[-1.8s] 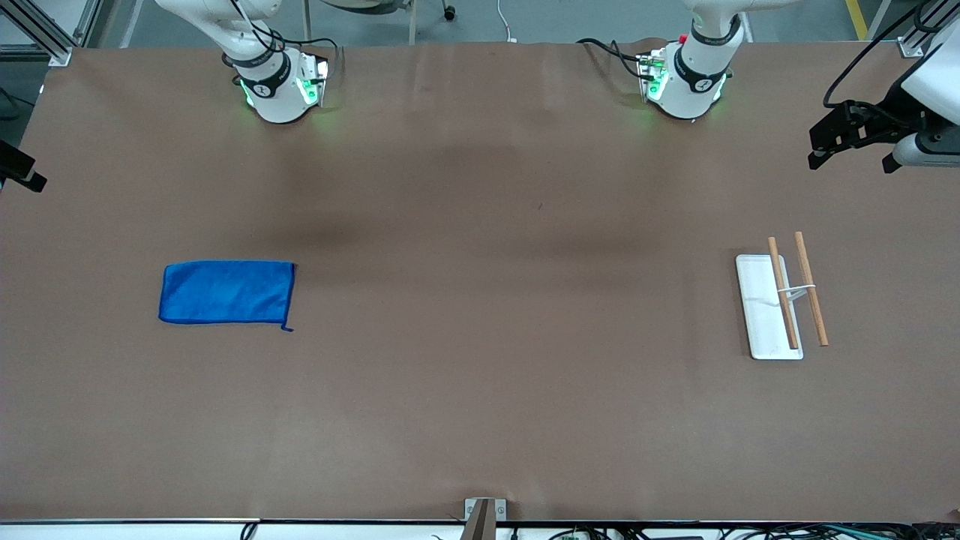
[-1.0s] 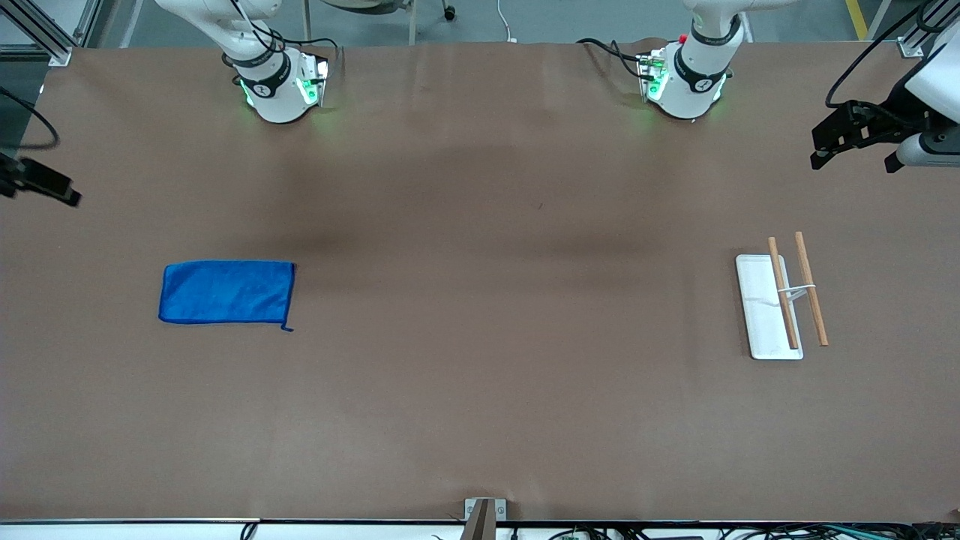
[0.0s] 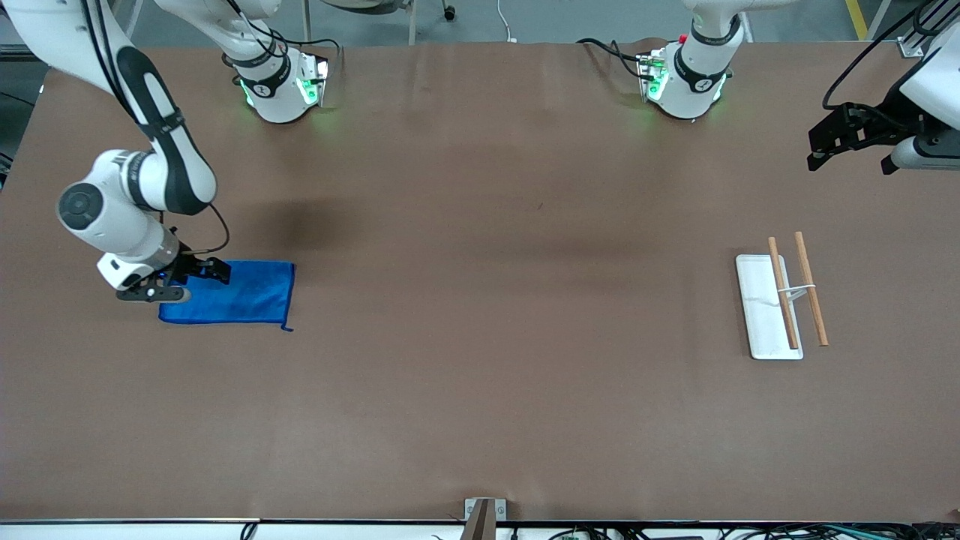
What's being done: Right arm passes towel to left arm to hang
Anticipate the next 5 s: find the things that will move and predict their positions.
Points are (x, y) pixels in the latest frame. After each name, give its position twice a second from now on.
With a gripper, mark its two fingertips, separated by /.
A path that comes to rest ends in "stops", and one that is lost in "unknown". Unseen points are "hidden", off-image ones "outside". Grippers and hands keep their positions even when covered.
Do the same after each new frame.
blue towel: (226, 293) (226, 293) (230, 292) (255, 288) (298, 286) (360, 278) (457, 259) (521, 247) (534, 237) (542, 231) (542, 231)
robot's left gripper: (810, 168)/(878, 172) (810, 168)/(877, 172) (810, 169)/(878, 172) (810, 168)/(878, 172) (787, 176)/(843, 185) (699, 243)/(723, 251) (630, 259)/(630, 267) (591, 259)/(579, 261) (583, 253)/(565, 254) (576, 251)/(557, 251) (570, 254)/(551, 252)
robot's right gripper: (184, 280)/(223, 280) (202, 285)/(236, 282) (216, 286)/(231, 286) (231, 277)/(236, 277) (236, 276)/(242, 276) (343, 262)/(349, 261) (456, 247)/(461, 246) (528, 227)/(533, 226) (544, 217)/(548, 216) stops

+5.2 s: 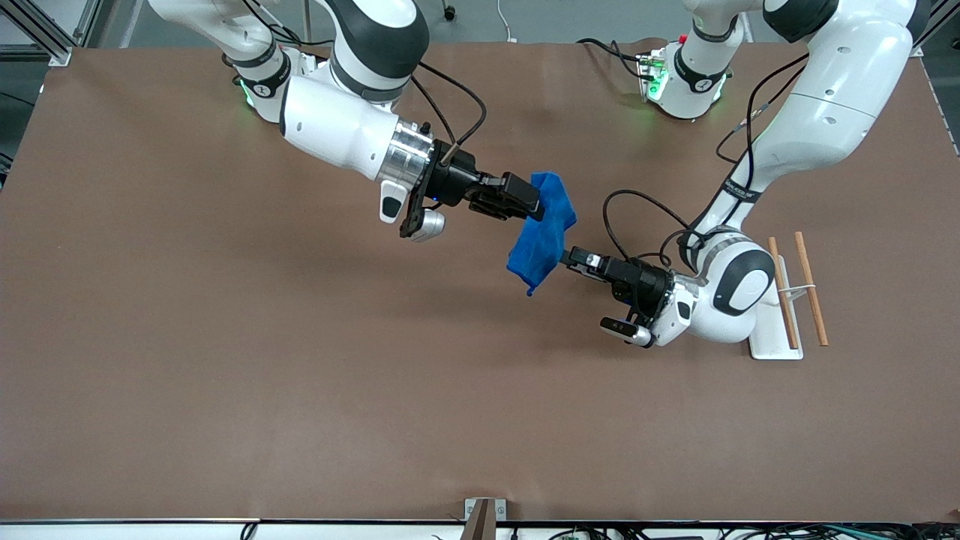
blue towel: (542, 231) (546, 232) (550, 235) (558, 241) (599, 279) (672, 308) (743, 300) (798, 301) (810, 294) (813, 294) (817, 295)
robot's left gripper: (570, 253)/(550, 252) (577, 255)/(559, 254) (574, 253)/(568, 253) (579, 256)/(579, 256) (618, 279)/(618, 279) (694, 293)/(694, 293) (773, 285)/(773, 284) (846, 272)/(847, 272) (882, 268)/(883, 268) (887, 288)/(888, 288) (894, 293)/(899, 292)
robot's right gripper: (544, 217)/(548, 216) (544, 217)/(548, 216) (545, 217)/(549, 215) (545, 217)/(549, 216) (500, 245)/(523, 241) (378, 293)/(413, 291) (209, 296)/(252, 303) (61, 237)/(111, 249) outside/(28, 189) outside/(48, 197) outside/(49, 198)

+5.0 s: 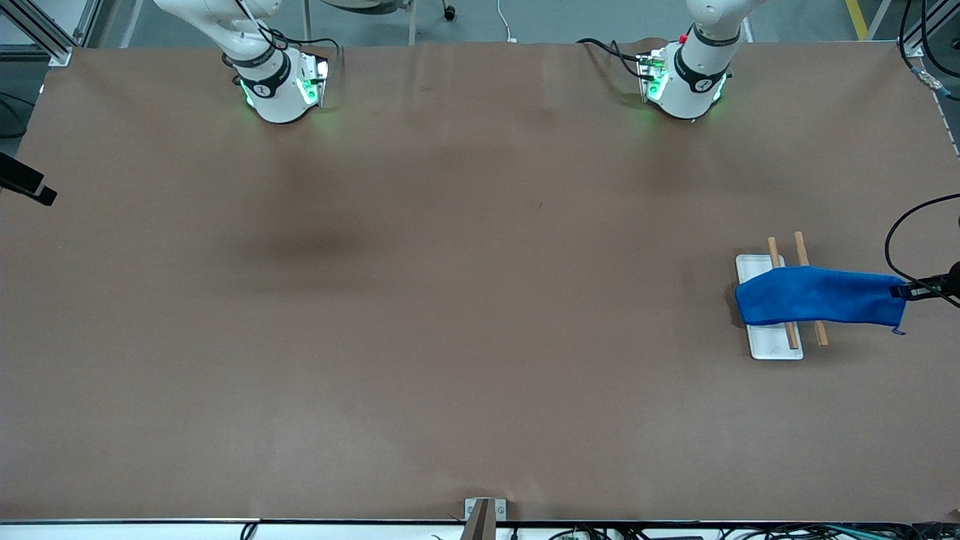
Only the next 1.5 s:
blue towel: (818, 295) (788, 297) stops
robot's left gripper: (894, 293)/(899, 292) (889, 305)/(925, 298) (880, 300)/(931, 289) (877, 260)/(939, 253)

